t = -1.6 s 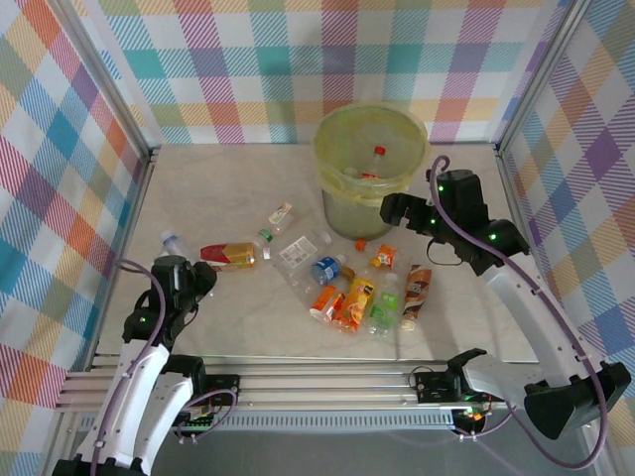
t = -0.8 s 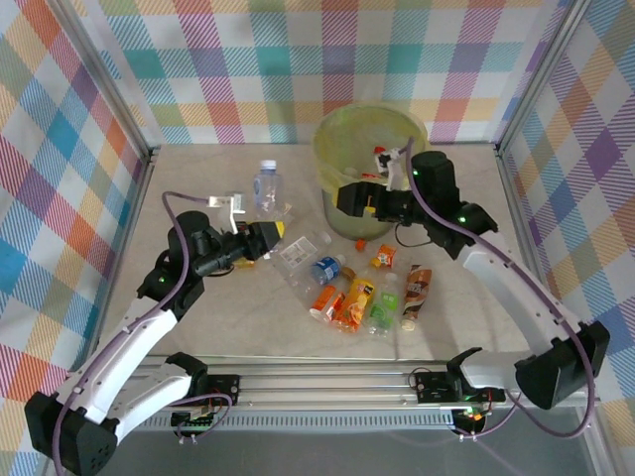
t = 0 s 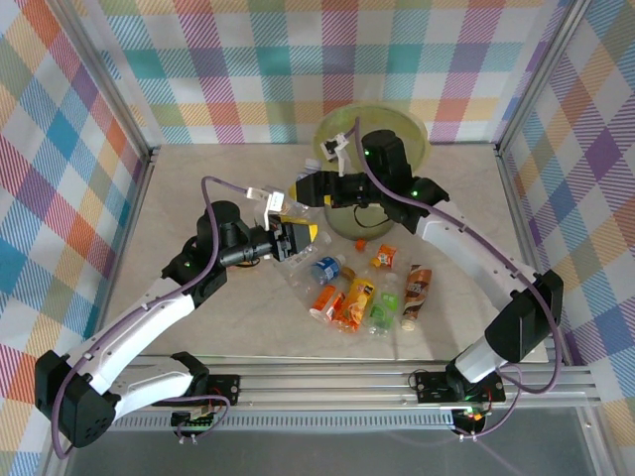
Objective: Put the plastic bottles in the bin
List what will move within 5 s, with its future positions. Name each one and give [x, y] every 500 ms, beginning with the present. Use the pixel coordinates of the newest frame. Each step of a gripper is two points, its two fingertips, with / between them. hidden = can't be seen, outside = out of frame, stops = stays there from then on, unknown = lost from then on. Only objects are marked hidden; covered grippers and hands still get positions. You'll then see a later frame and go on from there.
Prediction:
clear bottle with white cap: [300, 196] [326, 160] [353, 123] [368, 110] [361, 145] [350, 168] [352, 174] stops
robot's left gripper: [308, 224]/[316, 228] [295, 219]/[317, 232] [265, 219]/[293, 229] [258, 221]/[289, 228] [254, 223]/[286, 230] [252, 224]/[285, 229] [246, 233]/[281, 235] [231, 227]/[269, 234] [214, 226]/[245, 245] [212, 238]/[237, 262] [215, 245]/[239, 268]
robot's right gripper: [290, 193]/[304, 193] [294, 185]/[305, 184] [333, 116]/[349, 114] [356, 96]/[372, 97] [345, 130]/[360, 131] [333, 154]/[356, 155] [335, 142]/[367, 144] [371, 152]/[408, 154] [401, 194]/[441, 198] [410, 203]/[450, 209] [410, 206]/[450, 212]

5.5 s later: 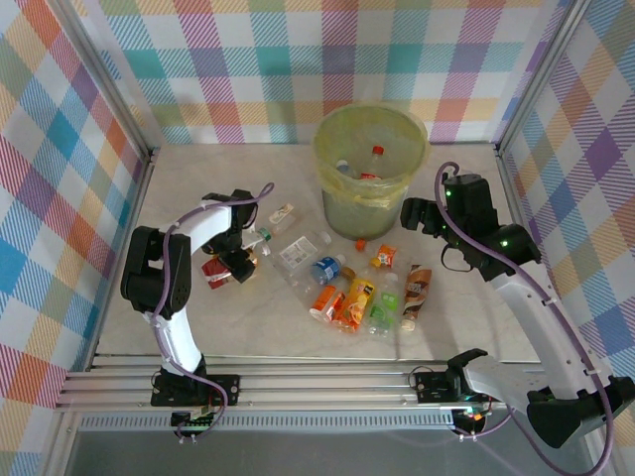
red and gold label bottle: [232, 267] [229, 263] [253, 237] [283, 217] [305, 216] [317, 220] [324, 220] [332, 202] [359, 127] [363, 138] [360, 154]
robot's left gripper: [217, 259]/[237, 278] [217, 260]/[234, 275] [234, 236]/[253, 255] [276, 209]/[296, 225] [308, 217]/[322, 232] [318, 224]/[329, 239] [320, 225]/[333, 240] [309, 213]/[328, 235] [280, 208]/[308, 227] [261, 207]/[296, 218] [251, 209]/[288, 213]
robot's right gripper: [411, 208]/[451, 214] [411, 209]/[451, 215] [398, 205]/[435, 210] [373, 203]/[401, 203] [343, 200]/[360, 196] [318, 187]/[329, 180] [315, 186]/[319, 183] [323, 167]/[329, 164] [360, 83]/[371, 80] [357, 98]/[367, 98] [351, 130]/[359, 131]

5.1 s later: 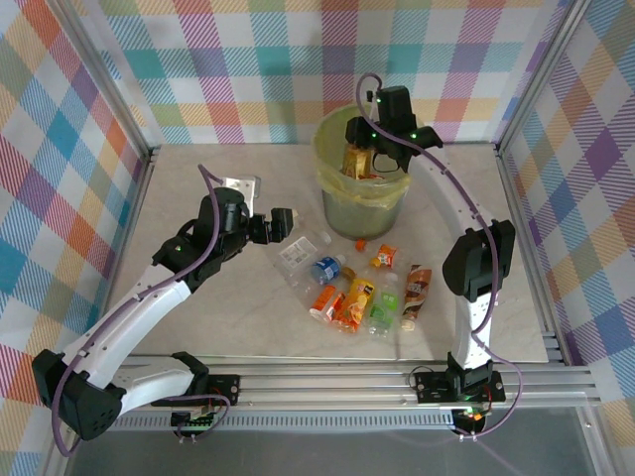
red and gold label bottle: [359, 157] [376, 167] [386, 174] stops
clear bottle with green neck band: [280, 225] [280, 225] [280, 225] [279, 224] [279, 223] [277, 221] [268, 214] [259, 185] [276, 138] [338, 116] [345, 136]
robot's left gripper: [249, 209]/[286, 213] [245, 215]/[283, 216] [245, 220]/[282, 221] [251, 209]/[283, 220] [259, 216]/[286, 228] [264, 214]/[288, 223] [262, 218]/[277, 223] [249, 185]/[267, 188] [261, 123]/[280, 123] [335, 110]/[352, 111] [348, 129]/[364, 132]
robot's right gripper: [350, 130]/[361, 131] [362, 108]/[390, 112] [371, 122]/[410, 125] [413, 180]/[454, 186] [424, 228]/[464, 237] [423, 246]/[461, 259] [424, 265]/[461, 278] [423, 262]/[460, 277] [433, 262]/[471, 278] [432, 266]/[469, 283] [430, 269]/[466, 287]

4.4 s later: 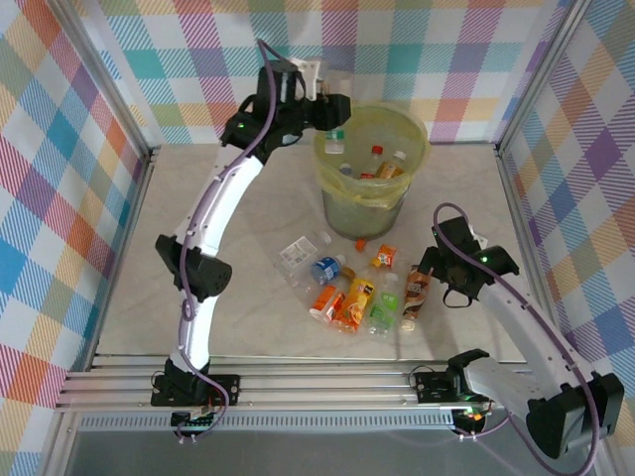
clear bottle with green neck band: [336, 112] [344, 132] [349, 154] [349, 166] stops
brown coffee bottle: [416, 296] [416, 296] [416, 296] [416, 296] [416, 296] [416, 296] [419, 296] [421, 296] [424, 263] [428, 207] [432, 152]
robot's left gripper: [329, 102]/[346, 103] [347, 126]/[363, 128] [344, 137]/[368, 142] [341, 133]/[371, 140] [320, 93]/[356, 101] [268, 150]/[307, 156] [223, 193]/[263, 189] [217, 197]/[256, 189] [215, 199]/[254, 191] [207, 206]/[247, 196] [207, 209]/[247, 198]
robot's right gripper: [432, 265]/[469, 281] [431, 269]/[467, 287] [421, 277]/[456, 296] [418, 284]/[449, 301] [418, 286]/[447, 302] [410, 289]/[437, 303] [409, 290]/[434, 303] [415, 286]/[437, 299] [419, 287]/[435, 297] [438, 230]/[456, 239] [425, 139]/[443, 145]

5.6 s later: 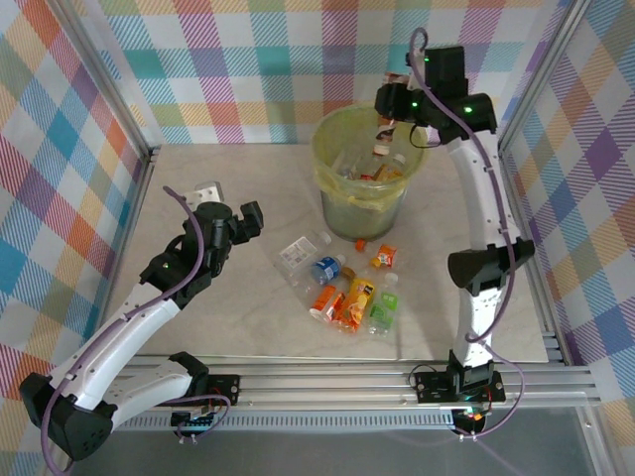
brown coffee bottle: [390, 112] [352, 140] [348, 155] [344, 168] stops
robot's left gripper: [209, 216]/[248, 205] [212, 217]/[251, 207] [212, 218]/[251, 208] [213, 218]/[252, 208] [214, 220]/[253, 210] [220, 224]/[258, 216] [229, 234]/[264, 225] [234, 229]/[268, 219] stops
robot's right gripper: [380, 100]/[396, 103] [342, 127]/[358, 126] [339, 148]/[359, 147] [336, 149]/[363, 149] [359, 140]/[399, 142] [398, 224]/[437, 233] [402, 294]/[438, 307] [379, 311]/[414, 321] [369, 304]/[399, 312] [376, 304]/[404, 313] [382, 309]/[408, 318]

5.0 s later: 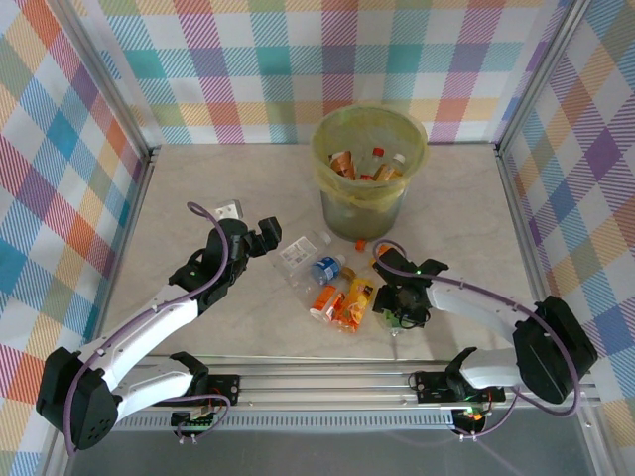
green label bottle: [393, 305] [395, 299] [397, 292] [400, 222] [390, 147] [383, 138] [382, 141] [374, 153] [358, 169] stops
robot's right gripper: [383, 309]/[408, 317] [384, 313]/[403, 318] [388, 300]/[406, 304] [388, 226]/[409, 228] [380, 147]/[401, 145] [368, 133]/[387, 127] [380, 151]/[397, 144] [373, 156]/[400, 145] [368, 146]/[404, 135] [390, 152]/[432, 152] [406, 233]/[443, 244]

